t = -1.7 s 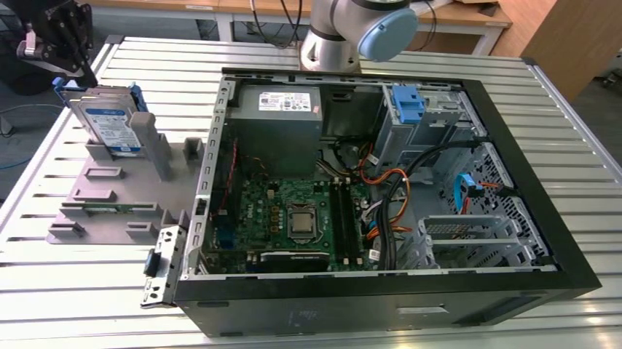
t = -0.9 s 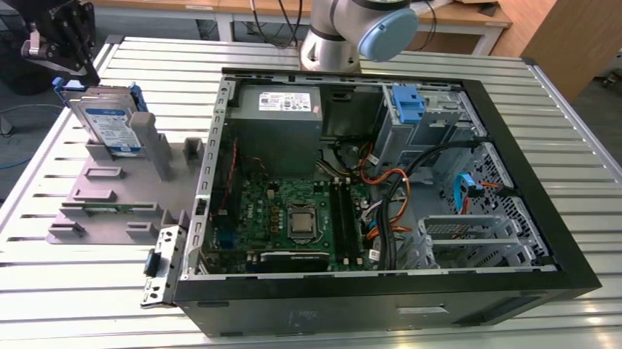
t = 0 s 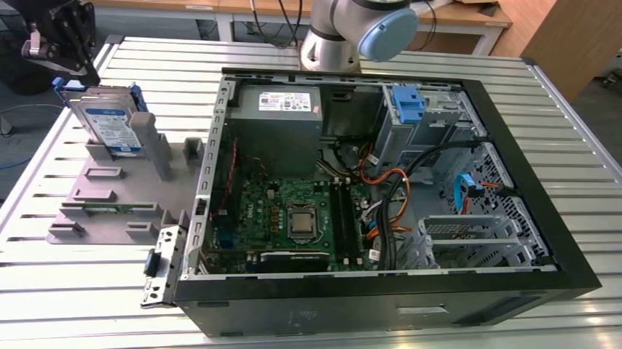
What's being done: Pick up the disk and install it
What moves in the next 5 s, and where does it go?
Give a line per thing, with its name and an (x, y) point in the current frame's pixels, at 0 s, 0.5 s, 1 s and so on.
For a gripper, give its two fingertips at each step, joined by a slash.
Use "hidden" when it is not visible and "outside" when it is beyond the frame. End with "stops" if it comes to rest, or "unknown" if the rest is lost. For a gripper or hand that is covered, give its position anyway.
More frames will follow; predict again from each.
black robot gripper: (91, 85)/(94, 82) (88, 89)/(96, 78) (85, 93)/(98, 74) (82, 96)/(100, 69) (84, 99)/(101, 72) (86, 102)/(101, 75) (88, 105)/(102, 79) (91, 109)/(104, 83) (93, 111)/(105, 86) stops

